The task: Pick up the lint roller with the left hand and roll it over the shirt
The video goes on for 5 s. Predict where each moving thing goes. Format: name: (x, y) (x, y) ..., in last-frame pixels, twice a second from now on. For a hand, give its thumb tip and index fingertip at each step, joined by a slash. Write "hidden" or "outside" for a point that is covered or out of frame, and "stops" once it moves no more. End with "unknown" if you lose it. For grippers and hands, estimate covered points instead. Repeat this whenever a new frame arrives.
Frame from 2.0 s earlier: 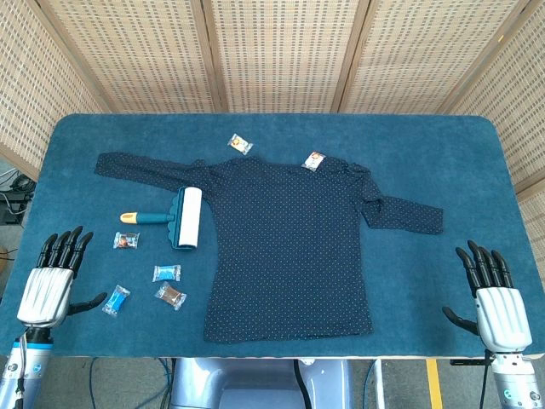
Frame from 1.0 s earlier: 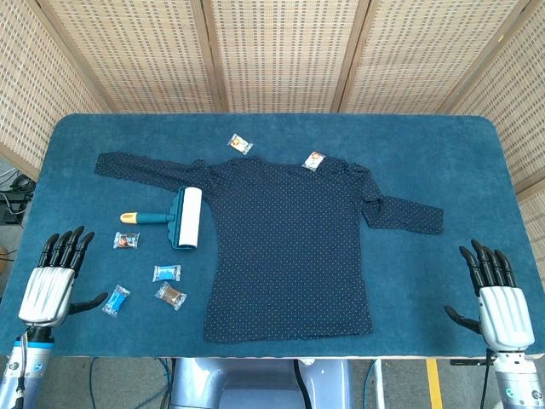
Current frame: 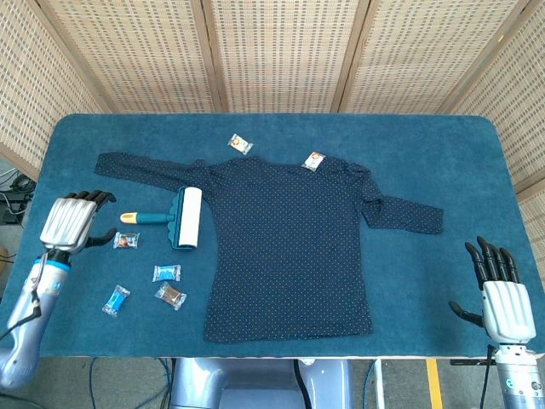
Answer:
teal lint roller with white roll: (173, 218) (173, 218) (173, 218) (173, 218) (173, 218) (173, 218) (173, 217) (175, 215) (178, 213) (185, 213) (213, 222)
left robot hand: (115, 230)/(115, 200) (136, 216)/(138, 190) (148, 221)/(149, 195) (152, 224)/(152, 202) (154, 227)/(154, 205) (156, 230)/(155, 209) (156, 230)/(156, 211) (155, 226)/(156, 210) (157, 221)/(160, 208) (163, 219)/(169, 207) (171, 208)/(176, 197)
right robot hand: (450, 302)/(467, 243) (454, 300)/(472, 241) (457, 298)/(477, 239) (458, 297)/(479, 239) (461, 297)/(481, 239) (462, 297)/(483, 239) (462, 297)/(483, 239) (461, 297)/(482, 239) (460, 297)/(481, 239) (455, 299)/(474, 241) (453, 300)/(474, 241)

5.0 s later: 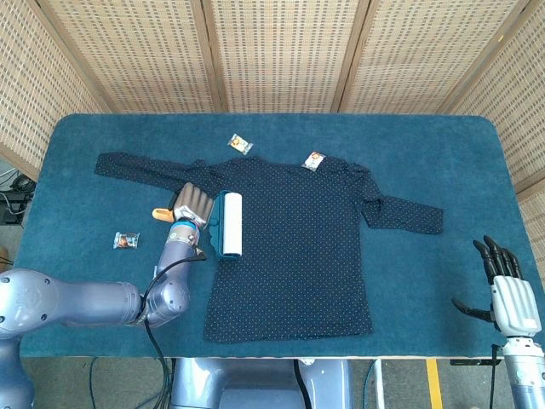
teal lint roller with white roll: (213, 222) (219, 232) (239, 236) (266, 240) (263, 241) (228, 236) (220, 237) (249, 241) (261, 245) (241, 239) (213, 226)
left robot hand: (171, 208)/(176, 197) (183, 217)/(190, 203) (205, 225)/(212, 209) (233, 230)/(242, 215) (230, 229)/(239, 214) (194, 227)/(202, 210) (186, 227)/(193, 210) (215, 232)/(224, 215) (227, 236)/(235, 219) (205, 232)/(213, 215) (170, 221)/(176, 204)

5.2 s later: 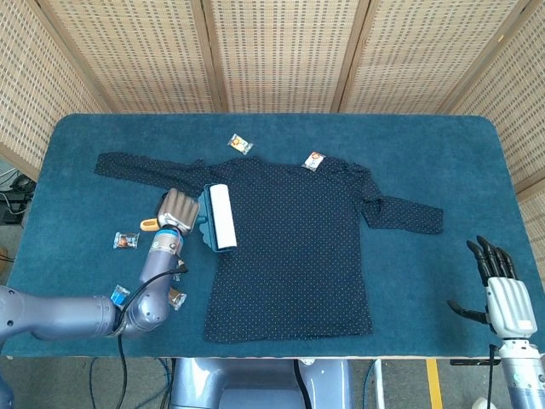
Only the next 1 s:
teal lint roller with white roll: (204, 220) (174, 233) (171, 232)
dark red and blue snack packet: (126, 240) (102, 261) (102, 261)
left robot hand: (158, 217)/(163, 200) (163, 234)/(177, 195) (160, 233)/(166, 186)
right robot hand: (448, 301)/(468, 241) (442, 304)/(459, 244) (441, 305)/(457, 245)

